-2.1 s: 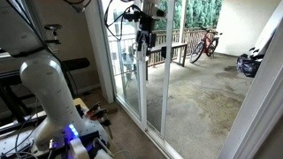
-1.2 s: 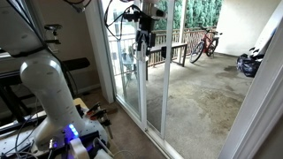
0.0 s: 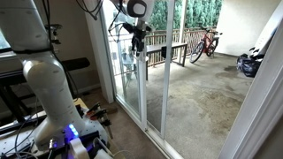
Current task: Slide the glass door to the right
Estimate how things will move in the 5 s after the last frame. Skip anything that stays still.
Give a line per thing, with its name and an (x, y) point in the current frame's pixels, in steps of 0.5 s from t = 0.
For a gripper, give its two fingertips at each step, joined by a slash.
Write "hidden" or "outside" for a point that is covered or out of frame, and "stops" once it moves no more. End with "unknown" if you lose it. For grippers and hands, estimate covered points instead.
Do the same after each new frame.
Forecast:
gripper: (137, 56)/(133, 51) (136, 56)/(133, 50) (130, 52)/(127, 46) (131, 46)/(129, 39) (135, 41)/(134, 34) (140, 46)/(140, 41) (139, 49)/(139, 43) (134, 46)/(133, 41) (138, 47)/(137, 41) stops

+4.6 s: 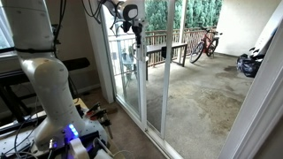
white-framed sliding glass door: (127, 57) (127, 57) (128, 58) (128, 58) (129, 58) (130, 59) (131, 59) (133, 60) (136, 60) (140, 62) (145, 64)
gripper: (139, 48)/(138, 42) (139, 49)/(138, 43) (139, 49)/(138, 44) (140, 49)/(139, 44) (142, 49)/(141, 45) (144, 49)/(142, 45) (145, 50)/(144, 45) (146, 51)/(145, 45) (150, 51)/(150, 46) (157, 53)/(157, 47) (165, 58)/(164, 51)

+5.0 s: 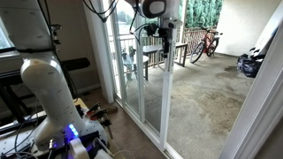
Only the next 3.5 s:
white-framed sliding glass door: (145, 64) (152, 65) (159, 67) (166, 69) (174, 71) (179, 73) stops
gripper: (165, 58)/(164, 51) (174, 61)/(173, 54) (186, 66)/(184, 57) (198, 70)/(196, 60) (210, 73)/(211, 60) (230, 89)/(233, 71) (209, 79)/(210, 65) (178, 75)/(176, 65)

